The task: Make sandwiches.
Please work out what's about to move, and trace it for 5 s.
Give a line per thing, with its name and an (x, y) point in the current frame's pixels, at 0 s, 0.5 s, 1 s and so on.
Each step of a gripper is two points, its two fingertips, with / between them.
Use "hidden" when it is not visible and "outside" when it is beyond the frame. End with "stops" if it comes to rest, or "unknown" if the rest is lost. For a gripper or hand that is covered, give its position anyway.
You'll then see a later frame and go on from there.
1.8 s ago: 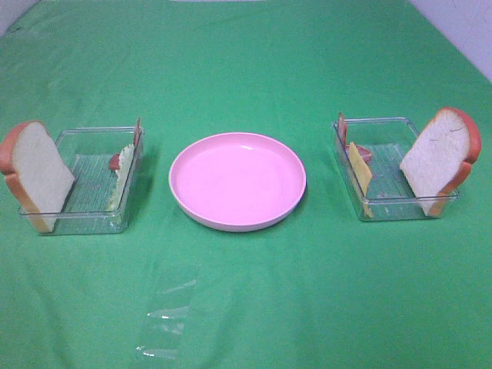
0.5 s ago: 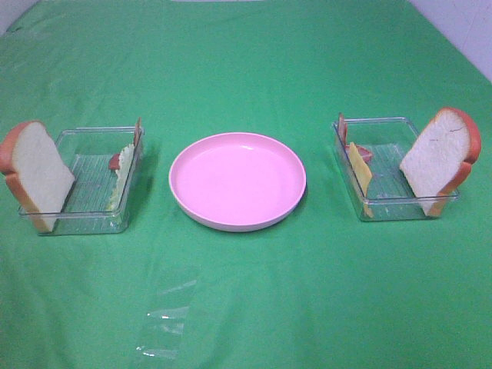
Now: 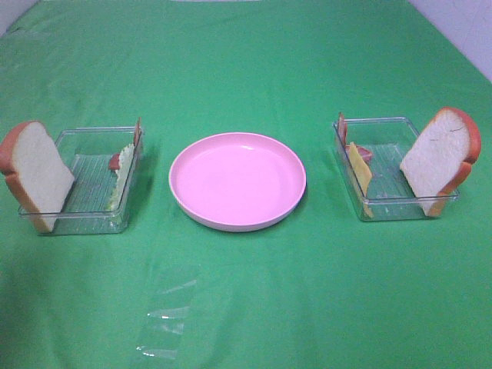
white bread slice: (36, 176) (36, 176) (36, 176) (36, 176) (42, 177) (44, 167) (51, 85) (133, 54) (206, 97) (251, 149) (260, 161)
black robot gripper: outside outside (0, 125)/(28, 122) (10, 147)/(75, 144) (26, 156)/(60, 154) (30, 150)/(53, 148) (33, 62)/(55, 59) (115, 33)/(136, 28) (189, 80)/(208, 74) (233, 135)/(251, 127) (243, 148)/(260, 140)

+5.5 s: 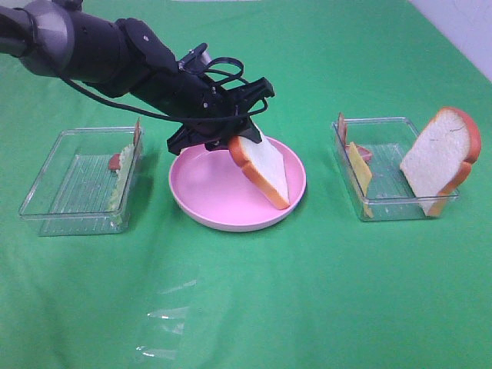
white bread slice: (259, 165) (245, 170) (244, 168) (231, 180) stops
black robot gripper: (243, 151)/(261, 142) (214, 160)/(276, 134) (204, 143)/(268, 127) (168, 101)/(236, 100) (136, 44)/(207, 60) (111, 72)/(185, 83) (87, 100)/(162, 105) (65, 127)/(142, 127) (75, 143)/(150, 143) (85, 159)/(158, 160) (94, 170)/(165, 171)

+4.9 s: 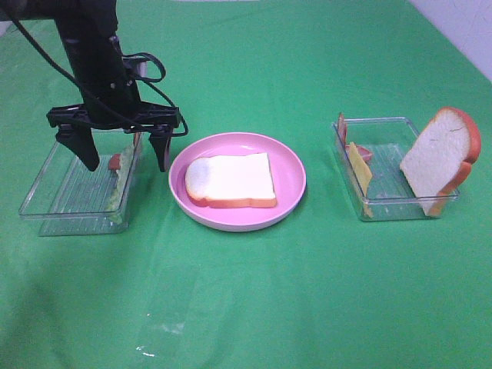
pale green lettuce leaf: (121, 178) (121, 178) (121, 178) (123, 172) (126, 167) (134, 150) (158, 115) (209, 109) (262, 147) (252, 169) (239, 172)
black robot gripper: (93, 171)/(164, 171) (97, 170)/(167, 170) (104, 169)/(171, 168) (114, 163)/(158, 162) (125, 158)/(145, 157) (137, 140)/(142, 140) (156, 102)/(161, 101) (207, 99)/(212, 97) (256, 136)/(262, 134) (241, 157)/(246, 155) (222, 161)/(227, 159)

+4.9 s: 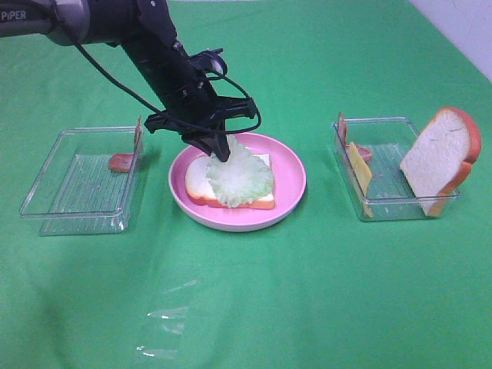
black robot gripper: (221, 161)/(227, 160) (222, 159)/(228, 158) (205, 160)/(243, 157) (193, 160)/(255, 155) (186, 130)/(251, 125) (161, 66)/(233, 64) (106, 69)/(181, 70) (74, 102)/(148, 97) (80, 113)/(153, 104) (96, 119)/(166, 110) (95, 131)/(165, 126)

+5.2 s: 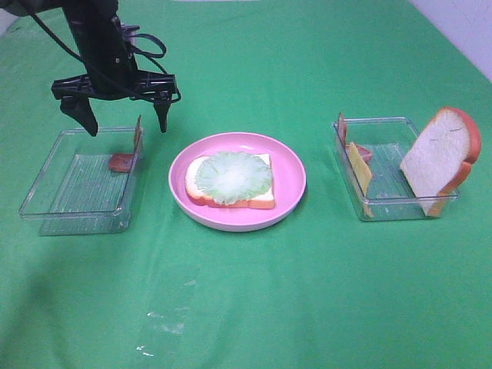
bacon strip: (129, 149) (129, 149) (129, 149) (129, 149) (129, 137) (127, 93) (149, 76) (214, 96) (269, 128) (267, 168) (256, 172)
black robot gripper: (94, 136)/(164, 132) (109, 133)/(154, 131) (125, 130)/(144, 129) (135, 129)/(140, 128) (133, 115)/(139, 115) (125, 66)/(130, 66) (143, 48)/(149, 47) (211, 68)/(216, 67) (264, 100)/(269, 98) (252, 140)/(258, 138) (230, 149)/(241, 149)

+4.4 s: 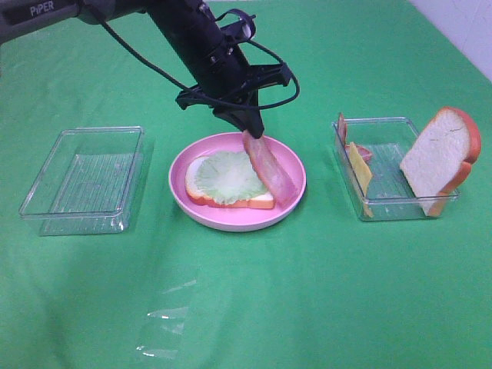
bacon strip: (269, 167) (258, 171) (247, 175) (242, 177) stops
black robot gripper: (256, 138)/(261, 136) (235, 147)/(244, 147) (213, 156)/(227, 157) (181, 142)/(238, 148) (167, 121)/(231, 130) (107, 111)/(175, 125) outside outside outside outside outside

